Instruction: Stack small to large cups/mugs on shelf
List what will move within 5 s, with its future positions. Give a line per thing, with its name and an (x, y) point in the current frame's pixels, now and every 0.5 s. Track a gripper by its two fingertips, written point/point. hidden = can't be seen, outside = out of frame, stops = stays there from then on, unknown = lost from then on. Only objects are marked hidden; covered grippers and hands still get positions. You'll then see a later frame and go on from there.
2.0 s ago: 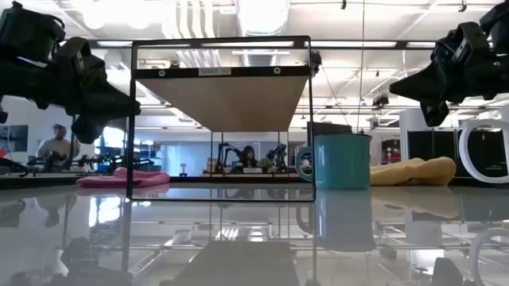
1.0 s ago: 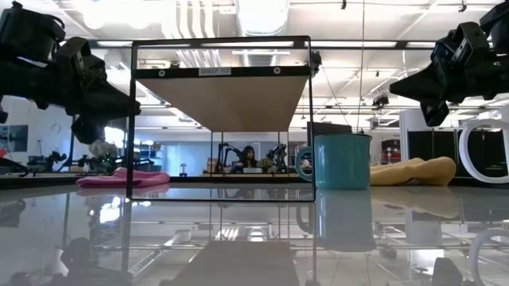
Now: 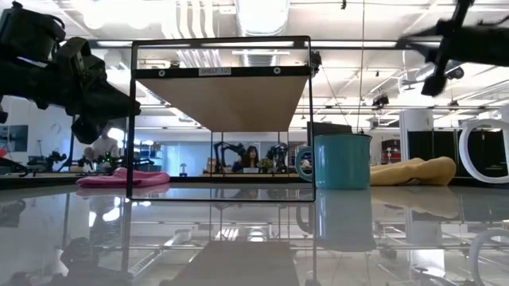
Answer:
white mug: (499, 151) (499, 151) (499, 151) (499, 151) (499, 151) (462, 108) (424, 64) (349, 35) (276, 59) hidden hidden
robot's left gripper: (137, 113)/(137, 109) (137, 113)/(137, 109) (137, 113)/(137, 109) (137, 113)/(137, 109) (138, 111)/(138, 107) (138, 111)/(138, 107) (138, 111)/(138, 107) (138, 111)/(138, 107) (138, 111)/(138, 107) (138, 111)/(138, 107) (144, 82)/(144, 77)
robot's right gripper: (398, 40)/(398, 40) outside (396, 28)/(396, 28) (507, 14)/outside outside outside (491, 114)/(491, 114) (347, 48)/(347, 48) (279, 72)/(279, 72) (260, 96)/(260, 96) (265, 96)/(265, 96)

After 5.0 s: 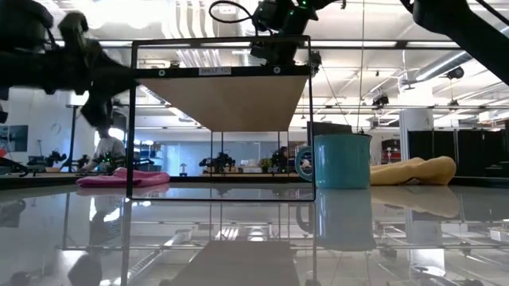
robot's left gripper: (144, 82)/(144, 77) outside (208, 47)/(209, 44) (214, 72)/(215, 69) (217, 77)/(218, 75) (217, 83)/(218, 81) (200, 79)/(201, 77) (189, 80)/(190, 78) stops
robot's right gripper: (265, 96)/(265, 96) (261, 94)/(261, 94) (267, 97)/(267, 97) (264, 96)/(265, 96) (258, 93)/(261, 94) (257, 92)/(262, 95) (259, 77)/(266, 80) (287, 79)/(289, 80) (271, 79)/(271, 79) (264, 79)/(264, 79) (258, 84)/(258, 84)

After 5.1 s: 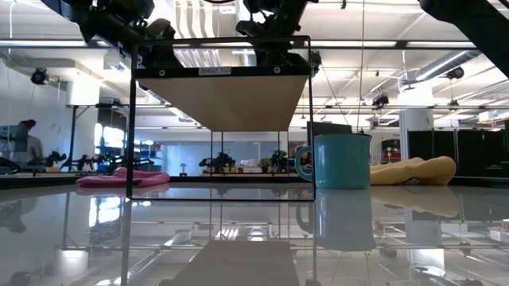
robot's left gripper: (188, 78)/(189, 75) (188, 77)/(189, 75) (193, 38)/(193, 34) (198, 34)/(198, 28) (101, 30)/(92, 13) outside (30, 0)/outside (83, 17)/outside (90, 58)/(86, 44) (92, 60)/(91, 48) (88, 65)/(86, 53)
robot's right gripper: (258, 84)/(258, 84) (253, 81)/(253, 82) (258, 42)/(258, 42) outside outside outside (324, 17)/(341, 25) (353, 88)/(368, 92) (354, 143)/(368, 146) (356, 157)/(368, 159) (363, 154)/(364, 154)

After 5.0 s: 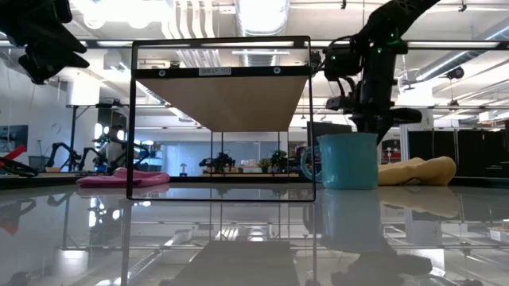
teal mug: (344, 160) (345, 81) (299, 36) (253, 44) (244, 58) (243, 65) (242, 69) (242, 71) stops
robot's left gripper: (88, 65)/(86, 53) (88, 65)/(86, 53) (88, 64)/(86, 52) (88, 64)/(87, 52) (88, 64)/(87, 52) (88, 64)/(87, 52) (88, 64)/(87, 52) (88, 65)/(87, 53) (89, 65)/(88, 53) (123, 65)/(126, 57) (150, 69)/(148, 57)
robot's right gripper: (363, 154)/(364, 154) (368, 83)/(369, 84) (324, 26)/(324, 27) (272, 51)/(272, 52) (263, 61)/(264, 62) (265, 71)/(266, 71) (258, 76)/(260, 77) (262, 77)/(265, 79) (268, 61)/(274, 65) (283, 38)/(289, 42) (287, 32)/(292, 35)

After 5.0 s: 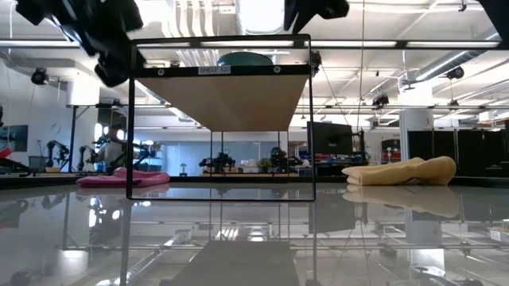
tall beige tumbler: hidden hidden hidden hidden hidden hidden hidden hidden (137, 3) (204, 17) (213, 28)
robot's left gripper: (150, 69)/(148, 57) (74, 36)/(66, 17) outside outside outside outside outside outside outside outside (209, 22)/(209, 22)
robot's right gripper: (287, 32)/(292, 35) (289, 23)/(297, 28) (279, 16)/(293, 26) (278, 4)/(293, 17) (280, 4)/(294, 17) (288, 4)/(300, 16) (292, 1)/(303, 14) outside/(319, 2) outside/(341, 4) outside (265, 27)/(265, 27)

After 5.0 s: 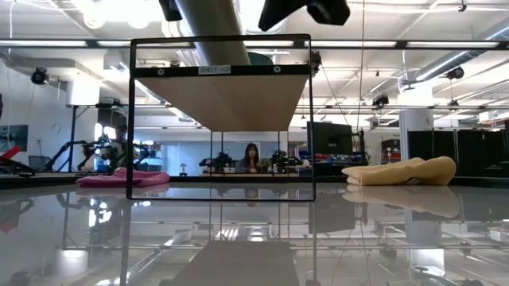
tall beige tumbler: (213, 28) (218, 30) (221, 33) (221, 33) (221, 33) (225, 34) (229, 35) (233, 36) (235, 39) stops
robot's left gripper: (209, 22)/(209, 22) (214, 21)/(214, 21) (222, 20)/(224, 13) (217, 15)/(218, 8) (175, 5)/outside (201, 18)/(202, 7) (207, 28)/(209, 18) (207, 32)/(209, 22) (208, 38)/(211, 29) (197, 36)/(199, 27) (194, 29)/(196, 20)
robot's right gripper: (265, 27)/(265, 27) (250, 37)/(250, 37) (251, 41)/(251, 41) (268, 32)/(268, 32) (296, 26)/(296, 26) (285, 28)/(285, 28) (268, 19)/(268, 19) (261, 25)/(261, 25) (262, 29)/(262, 29) (265, 38)/(265, 38) (264, 37)/(264, 37)

